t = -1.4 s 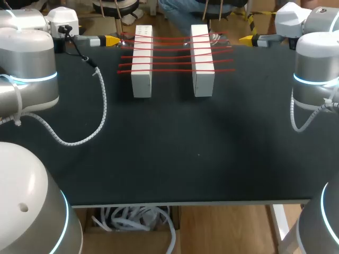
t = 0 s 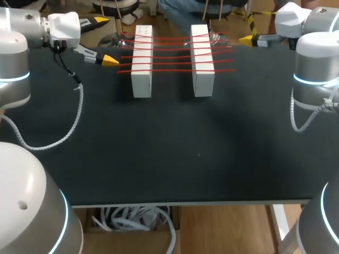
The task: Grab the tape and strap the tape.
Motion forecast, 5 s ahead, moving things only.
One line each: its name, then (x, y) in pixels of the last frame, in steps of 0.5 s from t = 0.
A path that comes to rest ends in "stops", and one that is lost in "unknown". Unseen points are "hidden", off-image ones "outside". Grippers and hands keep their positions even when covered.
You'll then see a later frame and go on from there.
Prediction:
robot's left gripper: (113, 40) (120, 50) (120, 63) (117, 68) (117, 70) (116, 70) (117, 70) (118, 70) (120, 68) (122, 65) (122, 63)

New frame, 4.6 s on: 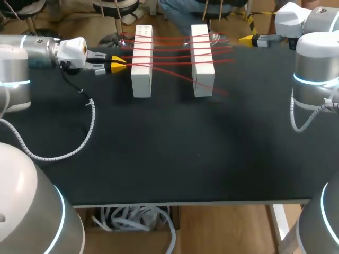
red zip tie: (176, 75) (176, 74) (179, 64) (189, 55) (200, 46) (205, 43) stops
robot's left gripper: (122, 63) (122, 63) (127, 51) (132, 39) (138, 37) (141, 33) stops
robot's right gripper: (257, 27) (257, 27) (257, 27) (257, 27) (257, 27) (257, 27) (257, 27) (270, 15) (283, 40) (295, 47) (295, 50)

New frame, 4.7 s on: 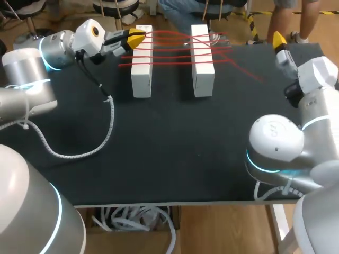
robot's right gripper: (295, 49) (292, 57) (289, 78) (279, 78) (262, 83) (259, 85) (253, 80) (241, 69) (241, 71) (247, 71) (250, 66)

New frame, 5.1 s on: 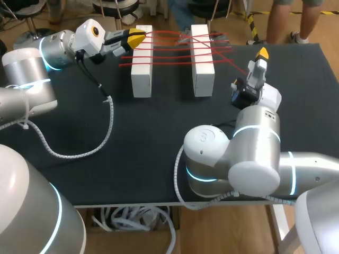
red zip tie: (204, 43) (205, 42) (205, 42) (206, 42) (206, 42) (208, 42) (209, 41) (211, 37) (213, 34) (214, 32) (215, 30)
robot's left gripper: (141, 34) (141, 34) (141, 34) (141, 34) (141, 34) (141, 34) (141, 34) (144, 36) (146, 34) (149, 26) (149, 24)

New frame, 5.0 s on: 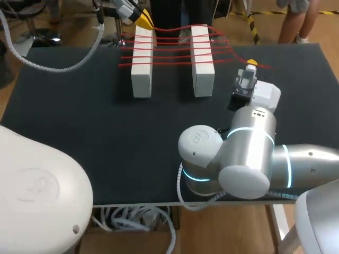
red zip tie: (215, 30) (215, 30) (215, 30) (213, 28) (216, 36) (213, 60) (211, 63) (209, 65) (207, 65) (202, 64) (197, 63)
robot's right gripper: (251, 65) (251, 65) (251, 65) (249, 64) (257, 56) (261, 55) (260, 55) (250, 48) (246, 46) (228, 37) (225, 38)

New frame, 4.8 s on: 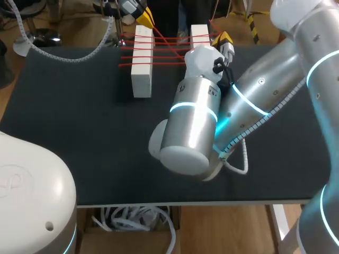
red zip tie: (199, 63) (195, 63) (196, 56) (195, 50) (194, 49) (194, 50) (191, 50) (190, 50) (189, 50) (188, 50) (186, 51)
robot's right gripper: (224, 36) (217, 38) (205, 25) (191, 17) (193, 15) (190, 16) (177, 14) (178, 16) (174, 18) (171, 18) (167, 19)

